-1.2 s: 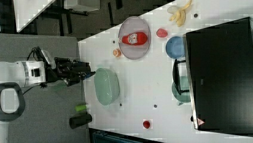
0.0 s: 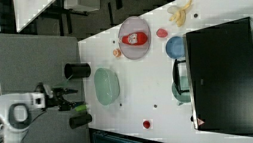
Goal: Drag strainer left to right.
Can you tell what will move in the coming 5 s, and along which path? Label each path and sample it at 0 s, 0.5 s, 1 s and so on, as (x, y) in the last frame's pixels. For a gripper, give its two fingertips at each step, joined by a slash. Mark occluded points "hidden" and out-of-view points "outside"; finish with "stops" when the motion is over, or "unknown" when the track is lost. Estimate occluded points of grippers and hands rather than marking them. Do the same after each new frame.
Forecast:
green oval strainer: (107, 86) (107, 86) (107, 86) (107, 86) (109, 88) (116, 88) (126, 86) (135, 84) (146, 83) (149, 83) (150, 83)
black robot gripper: (78, 91)/(84, 103) (92, 88)/(96, 101) (105, 85)/(107, 99) (108, 82)/(111, 97) (111, 83)/(114, 98) (119, 82)/(122, 98) (130, 80)/(133, 97) (141, 78)/(143, 95) (153, 75)/(156, 94) (143, 76)/(147, 94) (128, 77)/(133, 95)

